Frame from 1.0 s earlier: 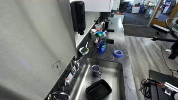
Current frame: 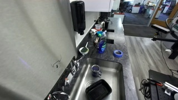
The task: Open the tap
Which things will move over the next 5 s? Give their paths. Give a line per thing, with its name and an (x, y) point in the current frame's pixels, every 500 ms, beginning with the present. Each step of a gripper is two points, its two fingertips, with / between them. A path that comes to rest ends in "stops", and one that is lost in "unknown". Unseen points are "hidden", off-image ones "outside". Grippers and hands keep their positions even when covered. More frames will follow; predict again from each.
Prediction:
gripper: (171, 58)/outside (165, 57)/(172, 69) (134, 55)/(138, 65) (117, 53)/(118, 63) (112, 52)/(114, 62) (111, 52)/(113, 61) (101, 53)/(102, 61) (93, 50)/(95, 58) (90, 49)/(92, 56) (89, 50)/(91, 57) (87, 50)/(90, 57)

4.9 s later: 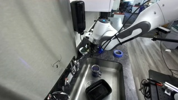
gripper: (88, 50)/(91, 57) (84, 52)/(87, 58) (82, 53)/(85, 59) (83, 55)/(87, 61) (84, 55)/(88, 60) (84, 57)/(89, 62) (83, 58)/(89, 64) (84, 57)/(89, 63) (85, 52)/(87, 59) (90, 47)/(93, 54) (99, 44)/(101, 52)

